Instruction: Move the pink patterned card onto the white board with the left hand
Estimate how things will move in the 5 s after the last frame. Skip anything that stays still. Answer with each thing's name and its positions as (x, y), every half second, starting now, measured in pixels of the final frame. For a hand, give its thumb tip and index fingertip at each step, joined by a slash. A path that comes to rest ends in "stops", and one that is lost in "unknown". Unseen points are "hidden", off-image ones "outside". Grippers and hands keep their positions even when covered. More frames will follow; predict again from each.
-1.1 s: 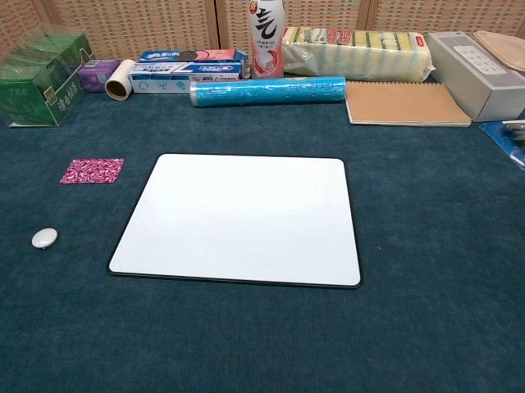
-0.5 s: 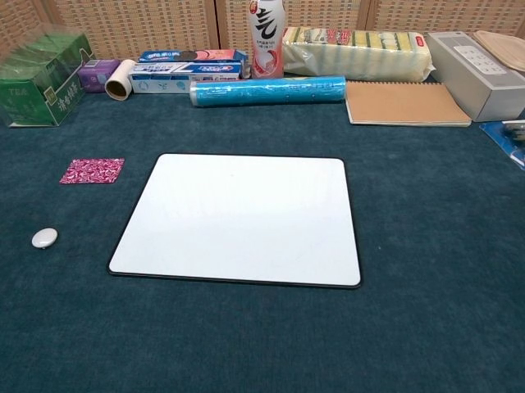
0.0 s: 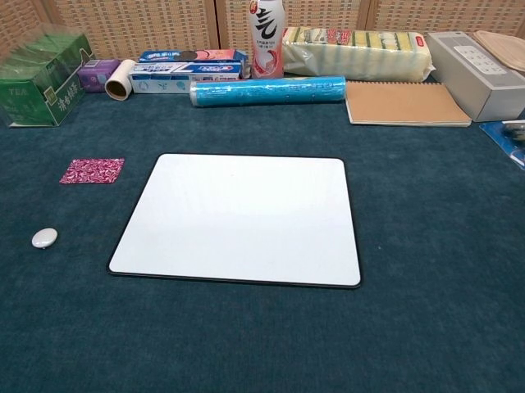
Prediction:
pink patterned card: (93, 171) (93, 171) (93, 171) (93, 171) (93, 171) (92, 172) (92, 173) (97, 163) (124, 159) (185, 180) (209, 199)
left robot hand: outside (41, 151)/(66, 104) (67, 166)/(87, 123) (78, 180)/(92, 144) (86, 184)/(97, 154) (87, 185)/(95, 157) (85, 186)/(90, 160) (87, 175)/(94, 148) (112, 172)/(122, 143) (169, 193)/(186, 153) (169, 210)/(203, 133)

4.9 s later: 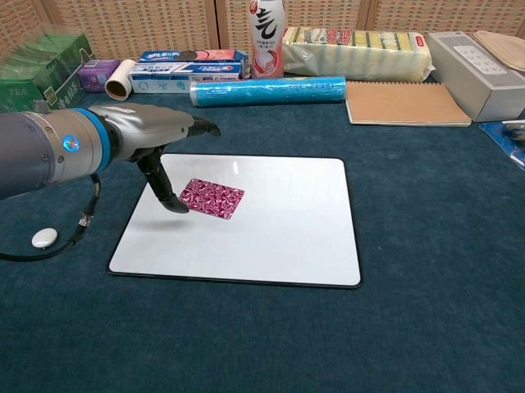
white round magnet: (44, 238) (44, 238) (44, 238) (44, 238) (44, 238) (44, 238) (51, 234) (78, 209) (148, 193) (187, 192) (193, 195)
left robot hand: (187, 210)/(219, 134) (101, 210)/(140, 132) (62, 235)/(91, 186) (37, 248)/(59, 214) (34, 250)/(51, 220) (39, 248)/(47, 227) (46, 244)/(50, 224) (74, 220)/(75, 200) (143, 203)/(144, 185) (187, 200)/(181, 185) (186, 197)/(203, 132)

